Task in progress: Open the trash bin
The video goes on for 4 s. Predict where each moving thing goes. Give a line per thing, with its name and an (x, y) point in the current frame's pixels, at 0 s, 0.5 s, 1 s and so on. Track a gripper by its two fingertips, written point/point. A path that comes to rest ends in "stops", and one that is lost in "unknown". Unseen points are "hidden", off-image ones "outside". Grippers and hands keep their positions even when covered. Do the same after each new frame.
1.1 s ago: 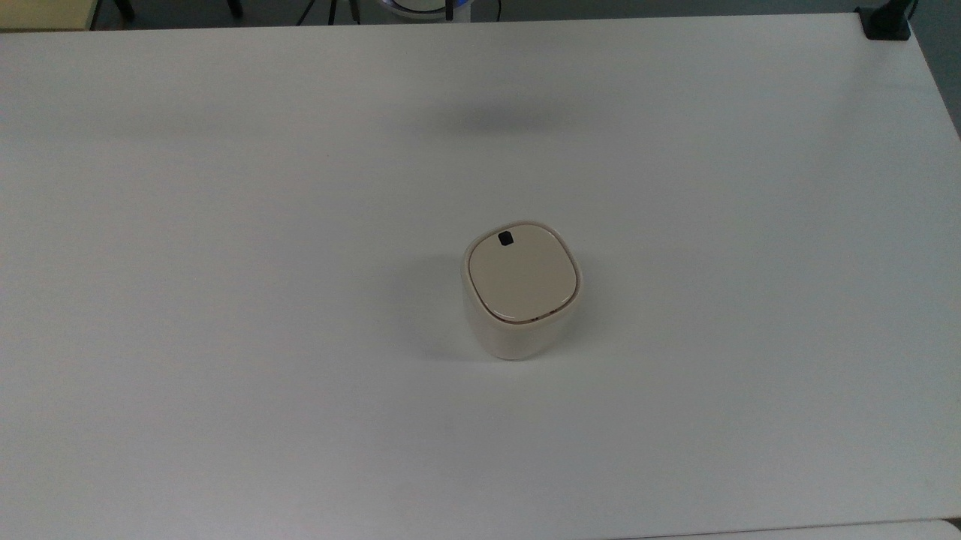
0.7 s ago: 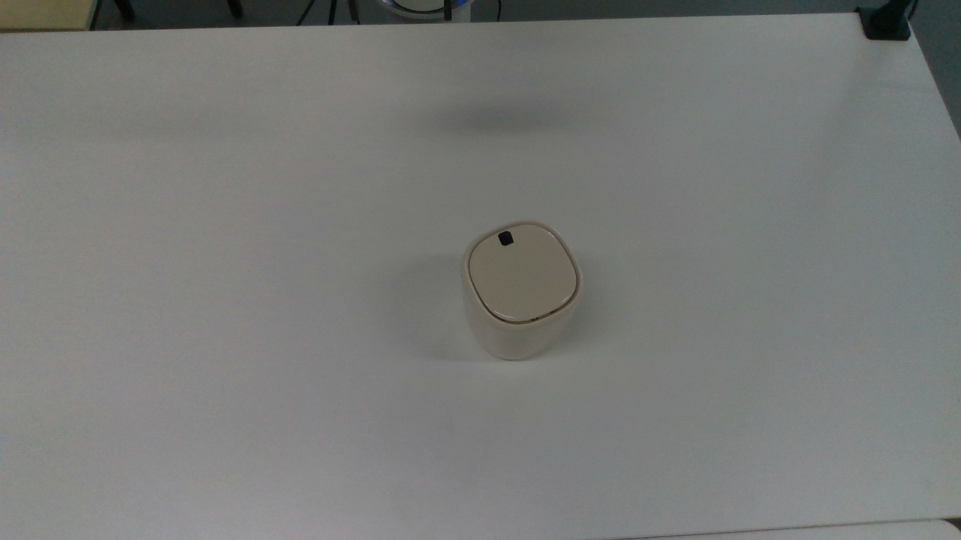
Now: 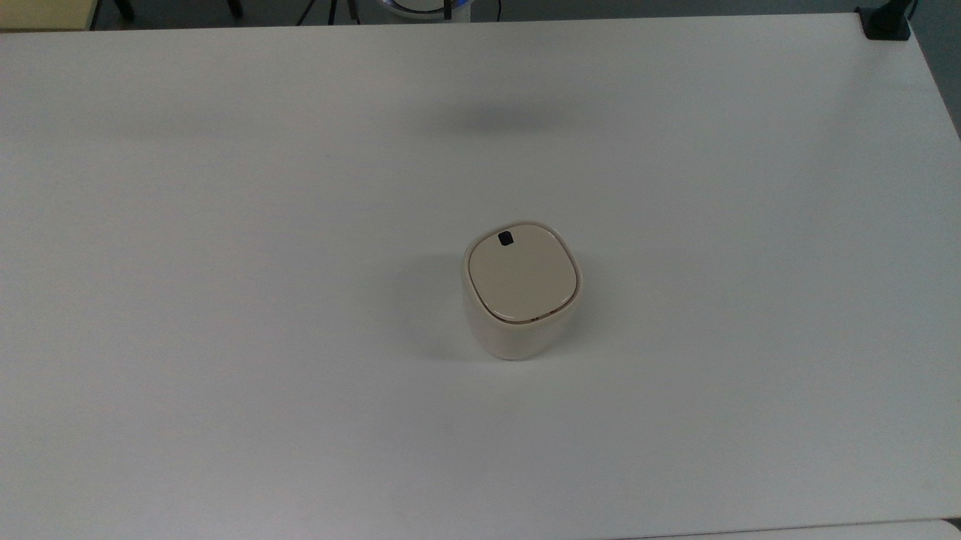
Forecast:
beige trash bin lid: (522, 273) (522, 273) (522, 273) (522, 273) (522, 273) (522, 273) (526, 273) (537, 273) (545, 282)
robot gripper: (356, 21)/(449, 18) (366, 23)/(438, 21) (394, 41)/(416, 40) (416, 88)/(424, 88) (465, 178)/(473, 178) (504, 244)/(512, 244) (504, 237)/(512, 236) (477, 179)/(484, 179) (432, 94)/(440, 94)

